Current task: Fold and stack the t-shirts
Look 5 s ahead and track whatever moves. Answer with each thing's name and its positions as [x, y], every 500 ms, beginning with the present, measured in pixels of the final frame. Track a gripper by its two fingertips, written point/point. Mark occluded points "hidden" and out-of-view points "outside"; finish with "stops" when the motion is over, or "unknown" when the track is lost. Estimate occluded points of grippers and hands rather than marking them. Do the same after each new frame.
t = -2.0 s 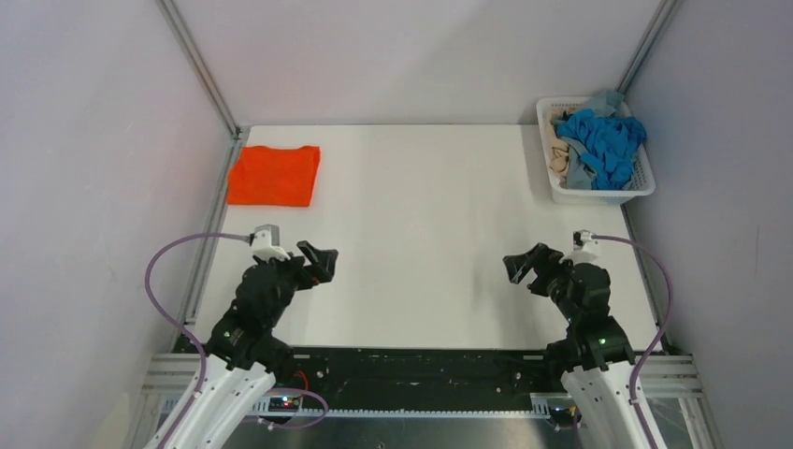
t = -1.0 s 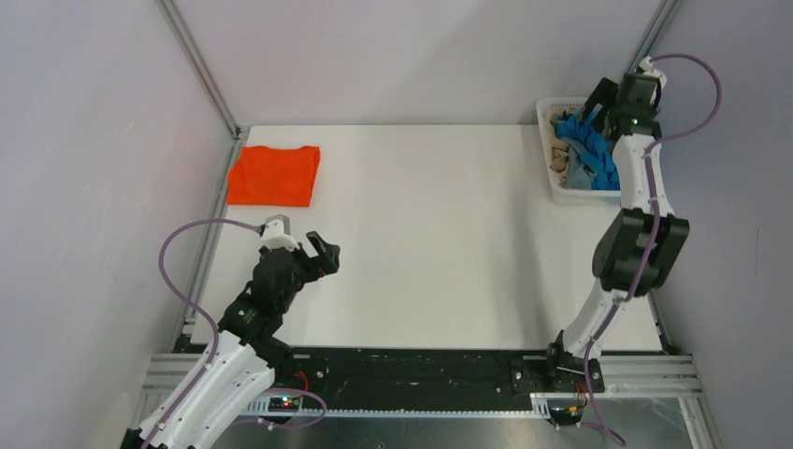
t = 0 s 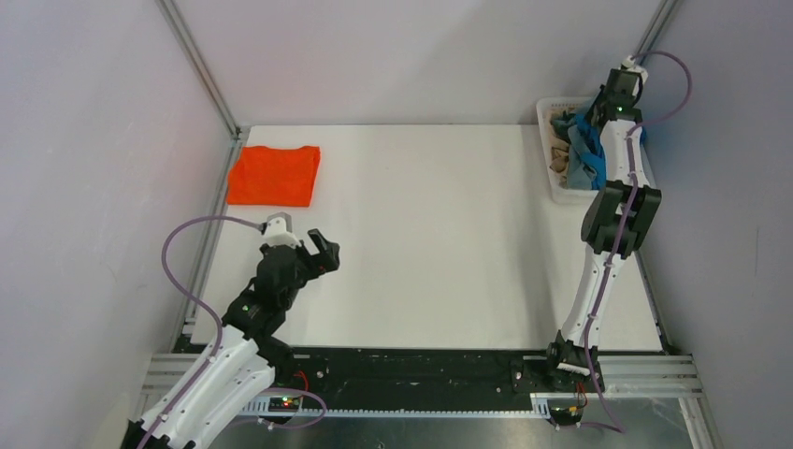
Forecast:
bright blue t-shirt: [607, 144] [634, 68] [506, 159] [422, 259] [433, 258] [430, 259] [427, 259] [426, 256] [387, 231] [374, 241] [383, 236]
robot's left gripper: [304, 254]/[335, 245] [305, 250]/[335, 242] [305, 250]/[334, 243] [313, 258]/[340, 249] [356, 284]/[384, 281] [396, 280]/[415, 280] [400, 280]/[400, 280] [373, 258]/[373, 258] [270, 211]/[270, 211] [186, 190]/[186, 190] [271, 128]/[271, 128]
robot's right gripper: [596, 118]/[597, 118] outside [522, 30]/[523, 30] [454, 210]/[455, 210] [496, 216]/[531, 230] [453, 249]/[484, 238] [447, 240]/[477, 230] [491, 224]/[491, 224] [553, 183]/[553, 183] [576, 189]/[576, 189] [543, 195]/[543, 195]

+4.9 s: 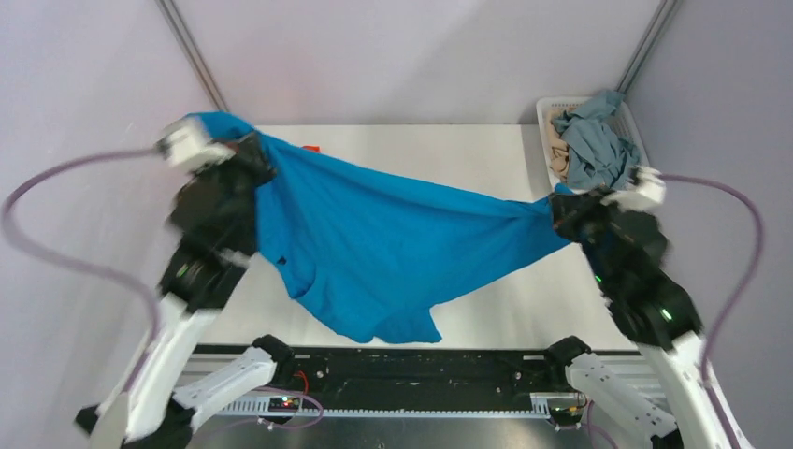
bright blue t-shirt: [378, 237] [419, 230] [423, 228] [423, 228] [421, 227] [417, 221] [414, 221] [414, 221] [414, 221] [408, 212] [412, 219]
robot's left gripper: [257, 131]/[257, 131] [329, 175]/[358, 164] [346, 204]/[378, 197] [395, 313]/[424, 331] [395, 324]/[401, 327] [348, 294]/[348, 294] [335, 284]/[335, 284] [335, 284]/[335, 284] [335, 284]/[335, 284] [330, 266]/[330, 266] [255, 194]/[255, 194]
robot's right gripper: [552, 193]/[552, 193] [500, 220]/[528, 237] [531, 206]/[559, 228] [545, 239]/[572, 264] [544, 244]/[572, 268] [540, 251]/[568, 276] [541, 273]/[565, 295] [542, 274]/[558, 288] [536, 274]/[548, 284] [536, 266]/[536, 266] [576, 196]/[576, 196]

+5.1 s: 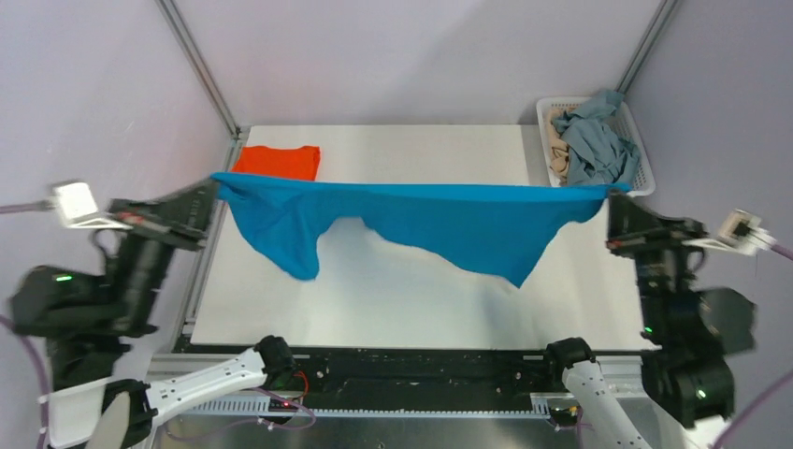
bright blue t-shirt: [414, 223] [403, 267] [435, 280] [420, 283] [416, 276] [415, 269] [414, 267] [414, 267] [416, 269] [419, 270] [420, 260]
robot's left gripper: [218, 174]/[218, 174] [210, 121]/[210, 121] [357, 137]/[357, 137] [361, 174]/[361, 174] [347, 154]/[347, 154] [347, 143]/[352, 144] [321, 131]/[353, 134] [331, 228]/[363, 223] [332, 249]/[362, 240] [328, 248]/[358, 237] [331, 238]/[361, 227]
robot's right gripper: [614, 185]/[614, 185] [694, 160]/[694, 160] [556, 175]/[556, 175] [531, 195]/[531, 195] [540, 182]/[540, 182] [530, 177]/[530, 177] [500, 151]/[533, 161] [466, 269]/[499, 274] [503, 298]/[532, 320] [520, 293]/[545, 321] [494, 243]/[523, 261]

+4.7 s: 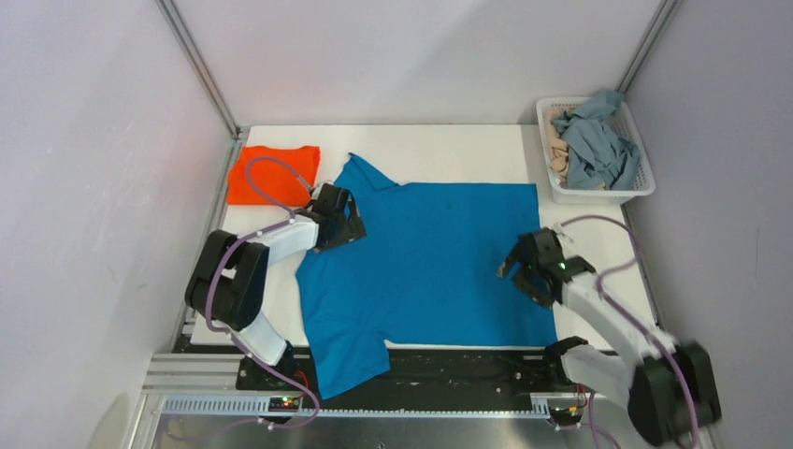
bright blue t-shirt: [419, 270] [421, 250] [422, 230] [423, 226] [423, 226] [423, 226] [423, 225] [423, 224] [422, 225] [420, 236] [423, 236]
robot's left gripper: [329, 245]/[359, 235] [335, 229]/[363, 217] [337, 209]/[364, 196] [333, 236]/[366, 226] [341, 325]/[375, 326] [343, 334]/[365, 333] [358, 329]/[358, 329] [358, 327]/[358, 327] [353, 329]/[353, 329] [353, 353]/[353, 353] [363, 333]/[363, 333]
robot's right gripper: [502, 276]/[532, 296] [496, 218]/[521, 237] [498, 192]/[521, 211] [504, 200]/[535, 218] [531, 243]/[560, 265] [533, 253]/[560, 277] [537, 262]/[562, 288] [533, 276]/[551, 296] [542, 281]/[543, 282] [548, 287]/[548, 287] [545, 293]/[545, 293]

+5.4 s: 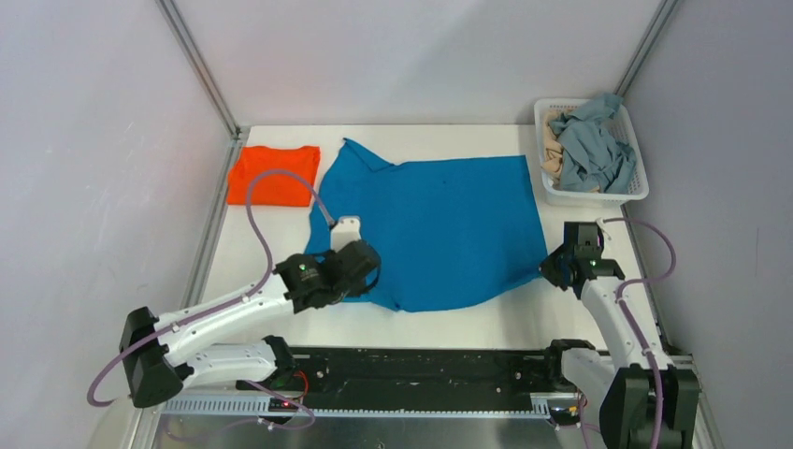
bright blue t-shirt: [426, 231] [428, 218] [425, 215] [424, 215] [424, 215] [424, 215] [424, 219] [424, 240] [425, 260] stops
robot's left gripper: [359, 280]/[359, 280] [332, 234]/[332, 234] [334, 215]/[334, 215] [312, 194]/[346, 187] [345, 244]/[377, 239] [330, 255]/[361, 246] [326, 255]/[355, 243] [325, 281]/[354, 268] [321, 300]/[348, 284] [314, 288]/[344, 272] [321, 181]/[351, 166]
robot's right gripper: [542, 271]/[542, 271] [539, 238]/[539, 238] [536, 226]/[536, 226] [528, 204]/[553, 225] [490, 228]/[518, 245] [491, 234]/[518, 251] [495, 238]/[521, 256] [500, 270]/[526, 291] [510, 299]/[535, 324] [511, 285]/[536, 309] [517, 233]/[544, 254]

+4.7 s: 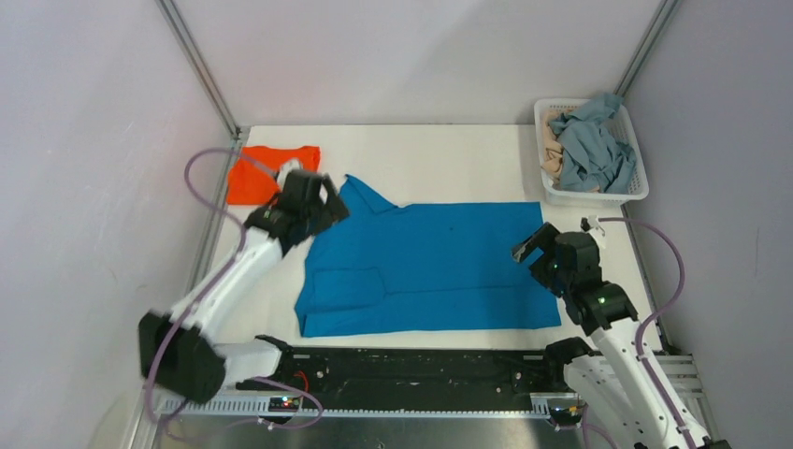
robot's left gripper: [313, 229]/[344, 212] [330, 170]/[358, 157] [345, 177]/[368, 161] [355, 173]/[357, 171] [350, 185]/[350, 185] [345, 196]/[345, 196] [346, 195]/[346, 195] [340, 192]/[340, 192] [338, 195]/[338, 195] [335, 199]/[335, 199] [326, 235]/[326, 235]
robot's right gripper: [514, 249]/[540, 271] [520, 231]/[548, 252] [520, 229]/[548, 250] [522, 229]/[549, 250] [518, 215]/[548, 233] [508, 184]/[535, 196] [506, 197]/[532, 204] [524, 209]/[536, 213] [526, 206]/[529, 207] [524, 207]/[524, 207] [527, 215]/[527, 215]

